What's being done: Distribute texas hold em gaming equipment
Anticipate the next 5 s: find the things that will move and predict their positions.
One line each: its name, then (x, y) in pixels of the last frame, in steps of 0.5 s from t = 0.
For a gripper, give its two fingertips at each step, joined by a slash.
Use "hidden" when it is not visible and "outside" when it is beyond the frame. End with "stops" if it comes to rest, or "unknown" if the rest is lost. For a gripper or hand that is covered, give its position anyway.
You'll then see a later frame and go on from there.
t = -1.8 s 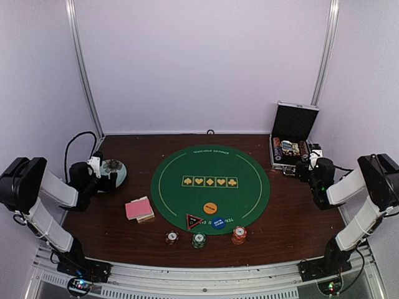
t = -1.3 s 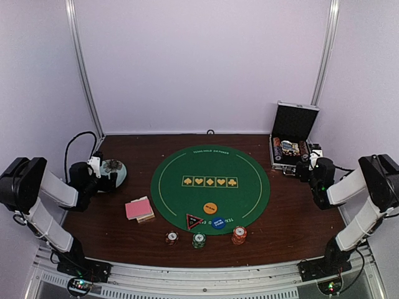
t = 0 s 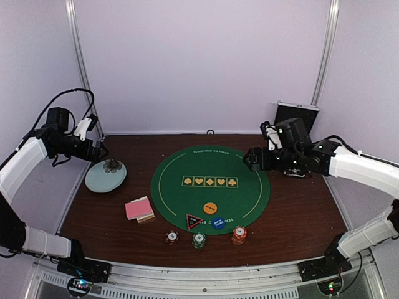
red and black triangular marker: (194, 221) (194, 221) hidden (194, 221) hidden hidden hidden (175, 202) (172, 199) (169, 196) (167, 194)
robot's right gripper: (244, 159)/(265, 159) (192, 211)/(209, 204) (189, 226)/(200, 221) (190, 232)/(199, 227) (189, 230)/(198, 225) (188, 222)/(197, 217) (177, 215)/(186, 209) (180, 210)/(190, 204) (175, 206)/(183, 201) (170, 198)/(177, 194) (168, 195)/(183, 186)

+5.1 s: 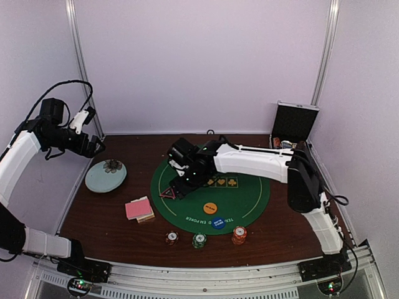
orange big blind button: (210, 208) hidden hidden hidden hidden hidden hidden hidden (223, 156) stops
robot's right gripper: (177, 193)/(194, 183) (203, 212)/(220, 202) (203, 216)/(217, 209) (204, 215)/(217, 210) (207, 202)/(218, 199) (209, 176)/(219, 174) (218, 157)/(228, 155) (209, 162)/(223, 159) (204, 215)/(216, 205) (212, 224)/(224, 212) (211, 226)/(222, 215)

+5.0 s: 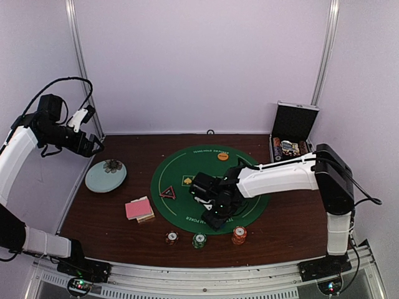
robot's right gripper: (211, 226)/(222, 215) (220, 221)/(228, 214) (237, 216)/(245, 210) (238, 205)/(252, 196) (232, 230)/(252, 214) (229, 237)/(248, 223) (230, 238)/(246, 226) (232, 236)/(244, 227) stops

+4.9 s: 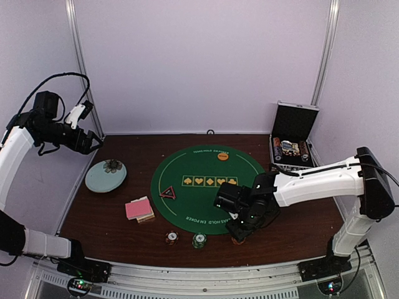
robot's right gripper: (234, 236)/(245, 228) (234, 235)/(245, 227) (234, 236)/(245, 228) (235, 235)/(244, 228) (229, 222)/(239, 215) (229, 165)/(239, 162) (226, 157)/(234, 155) (230, 159)/(238, 157) (226, 161)/(237, 159) (224, 157)/(240, 153) (219, 186)/(243, 175)

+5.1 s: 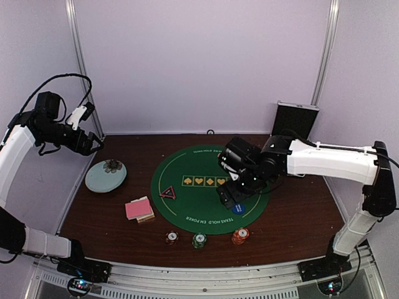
small stack of red chips: (242, 234) (242, 234) (242, 234) (242, 234) (242, 234) (242, 234) (222, 227) (186, 216) (175, 211) stops
robot's right gripper: (222, 201)/(246, 189) (230, 232)/(253, 218) (228, 237)/(248, 226) (229, 236)/(246, 227) (232, 235)/(246, 228) (235, 234)/(244, 229) (223, 221)/(233, 216) (177, 212)/(186, 207) (169, 210)/(178, 206) (164, 208)/(178, 202) (167, 193)/(184, 186)

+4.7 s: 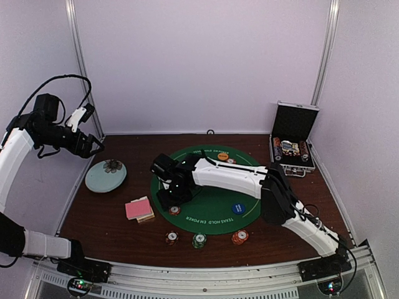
small stack of red chips: (241, 235) (241, 235) (241, 235) (241, 235) (241, 235) (241, 235) (241, 235) (245, 226) (248, 216) (251, 208) (254, 207)
robot's right gripper: (164, 207)/(179, 201) (181, 186)/(203, 177) (236, 222)/(260, 209) (230, 233)/(255, 224) (228, 237)/(250, 229) (229, 238)/(247, 232) (232, 239)/(246, 233) (233, 237)/(243, 232) (232, 228)/(242, 223) (249, 201)/(259, 198) (250, 208)/(259, 206)

